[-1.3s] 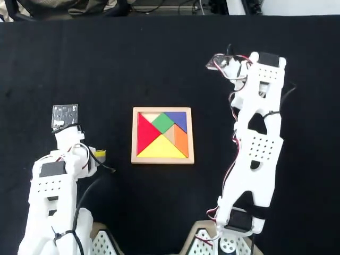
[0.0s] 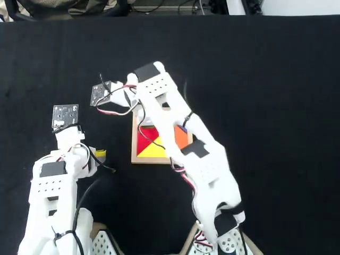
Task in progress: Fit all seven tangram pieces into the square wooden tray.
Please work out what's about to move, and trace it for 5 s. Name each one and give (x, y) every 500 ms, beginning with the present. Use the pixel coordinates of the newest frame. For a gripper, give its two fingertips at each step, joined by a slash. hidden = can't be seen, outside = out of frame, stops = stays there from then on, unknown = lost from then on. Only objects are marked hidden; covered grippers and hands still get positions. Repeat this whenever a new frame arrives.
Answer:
left gripper: (105, 151)/(80, 153) (105, 151)/(80, 153) (105, 151)/(80, 153) (105, 151)/(80, 153) (105, 151)/(80, 153) (105, 151)/(80, 153) (105, 151)/(80, 153) (105, 150)/(79, 152) (105, 148)/(79, 150) (97, 116)/(68, 126) (97, 123)/(63, 132)
right gripper: (149, 123)/(154, 120) (150, 119)/(154, 116) (150, 117)/(154, 114) (153, 114)/(158, 111) (159, 110)/(163, 107) (159, 109)/(164, 107) (160, 109)/(164, 106) (163, 98)/(168, 96) (175, 69)/(180, 67) (229, 64)/(236, 62) (224, 94)/(230, 93)

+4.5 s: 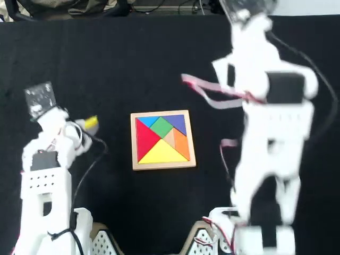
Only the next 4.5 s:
left gripper: (97, 116)/(68, 126) (97, 123)/(63, 132) (96, 129)/(60, 136) (104, 132)/(71, 137) (104, 143)/(72, 146) (104, 153)/(74, 156) (105, 163)/(76, 165) stops
right gripper: (229, 64)/(236, 62) (224, 94)/(230, 93) (224, 118)/(229, 117) (218, 131)/(223, 130) (217, 143)/(223, 142) (217, 155)/(222, 154) (217, 168)/(222, 167) stops

